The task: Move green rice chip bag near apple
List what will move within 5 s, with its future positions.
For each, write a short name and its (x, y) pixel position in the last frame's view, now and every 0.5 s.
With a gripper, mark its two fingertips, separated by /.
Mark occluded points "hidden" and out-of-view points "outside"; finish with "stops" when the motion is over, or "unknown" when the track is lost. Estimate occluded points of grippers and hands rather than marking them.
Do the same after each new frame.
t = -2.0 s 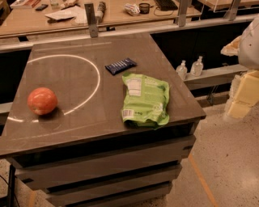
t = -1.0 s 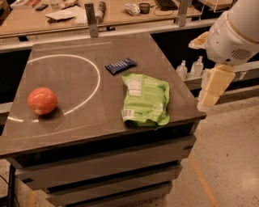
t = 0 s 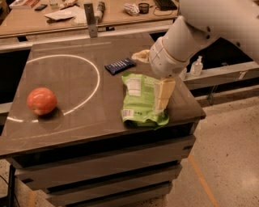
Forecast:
green rice chip bag: (146, 101) (147, 100) (147, 100) (146, 101) (146, 101) (146, 101) (146, 101) (137, 98) (125, 95) stops
robot gripper: (132, 57)/(159, 112) (129, 61)/(159, 116) (129, 61)/(161, 114) (129, 61)/(168, 111) (129, 66)/(175, 111) (129, 73)/(176, 111) (128, 84)/(169, 113) (130, 89)/(155, 108) (131, 92)/(136, 97) (126, 91)/(131, 96) (132, 87)/(136, 92)

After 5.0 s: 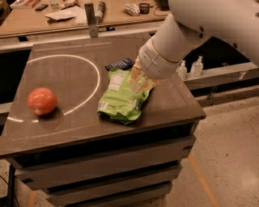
green rice chip bag: (125, 95) (125, 95) (125, 95) (125, 95) (125, 96) (123, 96) (118, 96) (118, 94) (119, 89) (119, 83) (113, 80)
robot gripper: (132, 87)/(136, 92) (131, 77)/(145, 87) (117, 63)/(159, 94) (104, 65)/(159, 96) (98, 73)/(153, 98) (95, 81)/(147, 101) (98, 89)/(141, 101) (102, 88)/(134, 100) (106, 84)/(133, 96) (107, 77)/(133, 91) (102, 72)/(128, 87)

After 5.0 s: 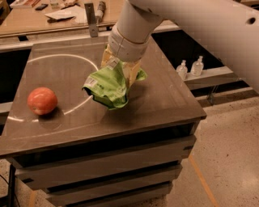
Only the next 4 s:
green rice chip bag: (113, 80) (105, 84) (97, 87) (90, 90) (86, 93) (84, 94) (81, 95) (75, 96) (74, 97)
red apple: (43, 101) (43, 101) (43, 101) (43, 101) (43, 101) (43, 101) (43, 101) (38, 99) (35, 95)
robot gripper: (102, 72)/(128, 87) (94, 75)/(119, 89) (85, 78)/(110, 91) (77, 80)/(102, 94) (73, 83)/(99, 96) (71, 84)/(97, 97) (69, 85)/(94, 98) (59, 83)/(92, 101) (46, 74)/(104, 107)

